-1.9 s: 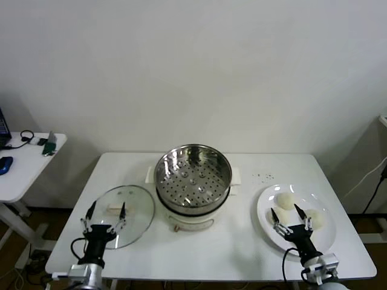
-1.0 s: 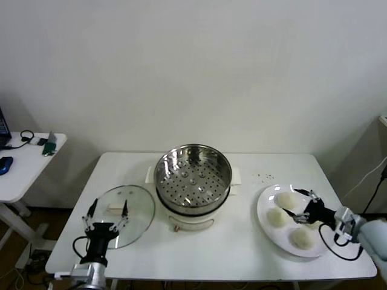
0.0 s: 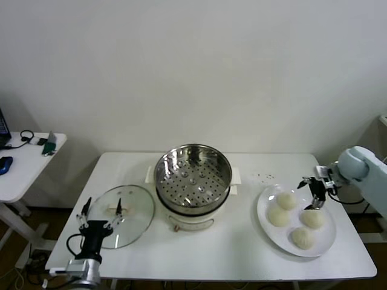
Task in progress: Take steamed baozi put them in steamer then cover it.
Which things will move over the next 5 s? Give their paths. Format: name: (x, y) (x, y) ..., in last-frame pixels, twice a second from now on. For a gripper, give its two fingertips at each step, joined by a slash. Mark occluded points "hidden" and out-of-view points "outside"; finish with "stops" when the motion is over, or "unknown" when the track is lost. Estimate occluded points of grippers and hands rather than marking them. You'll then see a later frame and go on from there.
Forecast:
white baozi: (287, 201) (287, 201) (285, 197) (277, 178) (269, 159) (243, 142) (210, 151) (195, 162) (193, 167) stops
robot's left gripper: (90, 200)/(118, 200) (87, 200)/(116, 201) (88, 200)/(116, 201) (87, 201)/(115, 202) (87, 201)/(116, 202) (89, 203)/(117, 203) (85, 203)/(114, 204) (83, 200)/(112, 200) (82, 200)/(111, 200) (82, 201)/(111, 201) (79, 199)/(109, 198)
robot's right gripper: (298, 192)/(305, 212) (286, 192)/(294, 212) (284, 193)/(291, 210) (283, 190)/(290, 205) (266, 154)/(278, 168) (222, 136)/(240, 145) (192, 152)/(210, 155) (187, 165)/(206, 167) (187, 164)/(208, 166) (201, 145)/(221, 155) (242, 148)/(255, 168)

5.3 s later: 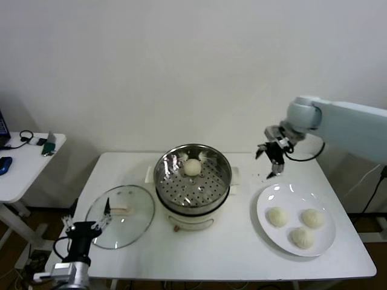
white baozi: (278, 216) (278, 216) (278, 216) (278, 216) (271, 199) (263, 177) (232, 155) (200, 157) (176, 176) (176, 179) (176, 183)
robot's left gripper: (77, 201)/(107, 200) (74, 204)/(105, 203) (73, 208)/(104, 206) (74, 209)/(104, 207) (75, 209)/(105, 207) (80, 208)/(110, 207) (87, 209)/(117, 210) (87, 208)/(117, 209) (90, 206)/(119, 209) stops
robot's right gripper: (264, 168)/(274, 188) (272, 194)/(280, 215) (276, 207)/(284, 227) (276, 210)/(283, 230) (276, 207)/(282, 225) (264, 173)/(269, 191) (226, 141)/(230, 160) (187, 153)/(191, 171) (176, 172)/(180, 190) (176, 175)/(181, 194) (200, 161)/(208, 181)

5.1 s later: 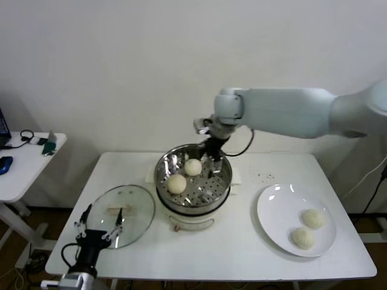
white baozi: (303, 237) (303, 237) (303, 237) (303, 237) (304, 237) (303, 236) (298, 224) (287, 201) (258, 162) (234, 174) (211, 186)
robot's left gripper: (90, 207)/(120, 210) (89, 207)/(119, 210) (88, 209)/(118, 211) (89, 211)/(118, 213) (89, 212)/(118, 214) (90, 213)/(119, 215) (90, 214)/(119, 216) (89, 213)/(119, 215) (90, 213)/(120, 215) (87, 215)/(116, 217) (86, 219)/(115, 220)
robot's right gripper: (211, 158)/(219, 179) (261, 181)/(272, 203) (286, 214)/(298, 238) (299, 225)/(311, 249) (301, 228)/(313, 252) (300, 229)/(311, 250) (296, 225)/(307, 245) (281, 188)/(294, 206) (241, 149)/(259, 162) (195, 165)/(216, 170) (187, 188)/(208, 190)

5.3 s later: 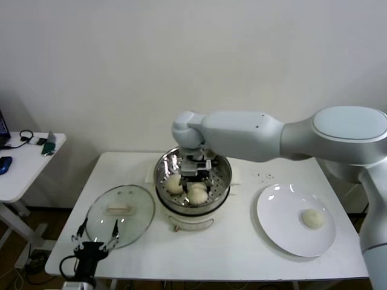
white baozi: (313, 218) (313, 218) (313, 218) (313, 218) (313, 218) (313, 218) (311, 217) (310, 215) (297, 197) (260, 164) (224, 160)
robot's left gripper: (87, 220)/(116, 221) (88, 220)/(117, 221) (86, 220)/(115, 221) (86, 216)/(115, 216) (85, 216)/(115, 217) (87, 217)/(117, 217) (88, 217)/(117, 218) (88, 216)/(117, 217) (92, 216)/(121, 217) (102, 217)/(130, 219) (104, 218)/(133, 220)
robot's right gripper: (189, 195)/(211, 196) (193, 194)/(217, 195) (199, 173)/(223, 178) (244, 156)/(259, 176) (287, 182)/(295, 204) (306, 204)/(312, 225) (311, 210)/(318, 232) (311, 212)/(316, 229) (298, 191)/(301, 207) (257, 157)/(260, 172) (221, 154)/(224, 170)

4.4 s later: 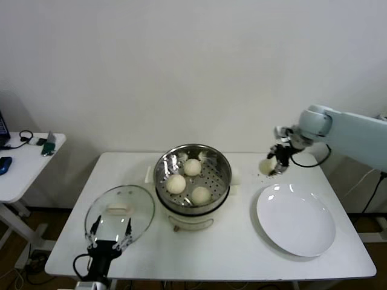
white baozi: (268, 166) (227, 158) (211, 169) (212, 176) stops
robot's left gripper: (100, 218)/(128, 220) (104, 217)/(133, 220) (104, 217)/(132, 219) (104, 218)/(132, 220) (102, 217)/(130, 219) (96, 213)/(125, 214) (95, 209)/(124, 211) (92, 200)/(119, 210) (104, 200)/(117, 217) (113, 199)/(117, 215) (116, 195)/(117, 211)
robot's right gripper: (266, 161)/(269, 176) (227, 153)/(230, 168) (213, 165)/(216, 180) (212, 169)/(216, 186) (213, 163)/(218, 183) (220, 140)/(220, 161) (239, 130)/(229, 149) (263, 141)/(246, 154) (292, 171)/(272, 177) (304, 193)/(283, 196) (311, 200)/(289, 202)

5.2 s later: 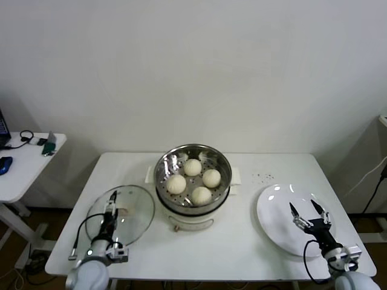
round glass lid: (120, 216) (121, 216) (119, 215) (110, 211) (95, 203) (97, 191) (128, 178) (164, 171) (188, 173) (193, 174) (193, 175)
robot's left gripper: (115, 193)/(117, 209) (118, 190)/(119, 205) (120, 195)/(121, 201) (116, 193)/(116, 194) (97, 183)/(98, 185) (92, 170)/(93, 171) (123, 156)/(124, 158) (161, 149)/(161, 150) (188, 151)/(188, 153) (195, 152)/(195, 154) (195, 154)/(195, 156)
robot's right gripper: (313, 202)/(291, 204) (311, 202)/(289, 204) (305, 202)/(283, 205) (303, 201)/(282, 204) (303, 196)/(282, 199) (299, 192)/(278, 196) (296, 191)/(276, 196) (300, 194)/(280, 199) (306, 196)/(284, 201) stops

